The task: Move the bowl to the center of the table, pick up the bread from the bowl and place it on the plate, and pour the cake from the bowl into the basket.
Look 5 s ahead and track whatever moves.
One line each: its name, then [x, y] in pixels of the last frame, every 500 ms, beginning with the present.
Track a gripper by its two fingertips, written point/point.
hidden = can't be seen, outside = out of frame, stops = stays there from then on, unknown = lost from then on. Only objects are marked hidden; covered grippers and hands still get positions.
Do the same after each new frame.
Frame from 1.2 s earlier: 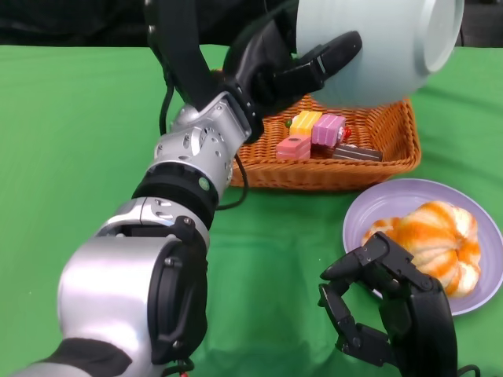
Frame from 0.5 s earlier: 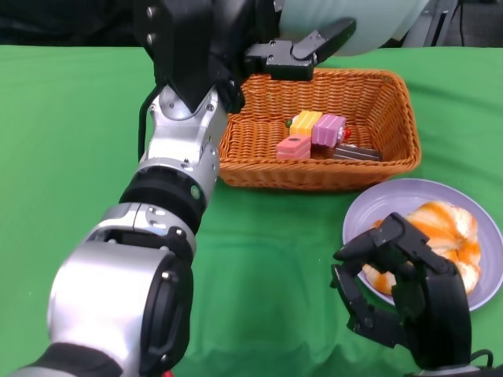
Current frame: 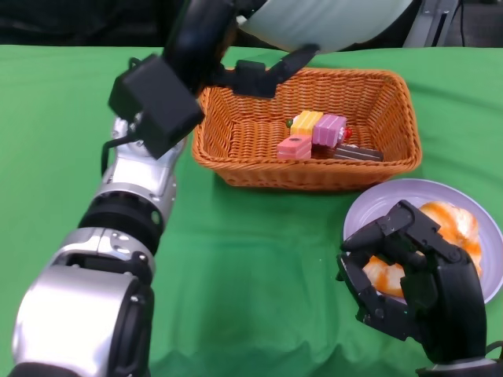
pale blue-green bowl: [322, 4] [267, 19] [239, 97] [214, 179] [232, 266] [226, 298] [236, 299] [239, 276] [244, 264] [249, 263] [249, 263]
left black gripper: [316, 49]/[283, 4] [242, 93]/[245, 53] [202, 184]/[214, 161] [165, 279]/[184, 274] [160, 337]/[169, 332] [153, 356]/[166, 349] [165, 358]/[174, 360] [182, 338]/[191, 341] [186, 337]/[217, 313] [187, 327]/[239, 272] [207, 265]/[236, 224]
right black gripper: [341, 257]/[341, 247] [346, 249]/[344, 239] [352, 242]/[351, 232] [357, 235]/[358, 225] [359, 236]/[359, 227] [355, 238]/[355, 229] [356, 244]/[356, 235] [357, 247]/[357, 239] [358, 250]/[356, 241] [358, 252]/[356, 242] [358, 255]/[356, 245]

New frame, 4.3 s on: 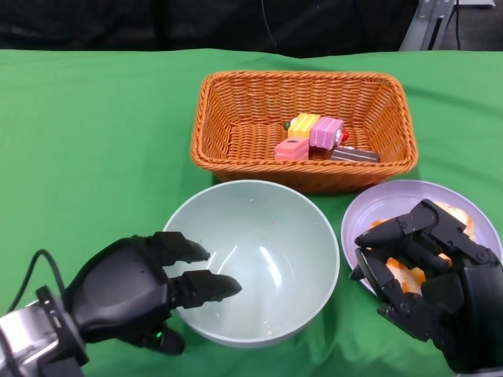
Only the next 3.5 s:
left black gripper: [181, 347]/[240, 288] [200, 286]/[237, 240] [220, 225]/[233, 192] [204, 255]/[227, 264] [199, 281]/[219, 302] [204, 259]/[226, 280] [207, 255]/[229, 276] [208, 256]/[230, 277]
right black gripper: [358, 251]/[355, 241] [358, 254]/[356, 244] [358, 257]/[357, 247] [360, 274]/[357, 263] [356, 289]/[353, 276] [351, 264]/[349, 254] [351, 257]/[349, 247] [351, 256]/[349, 247]

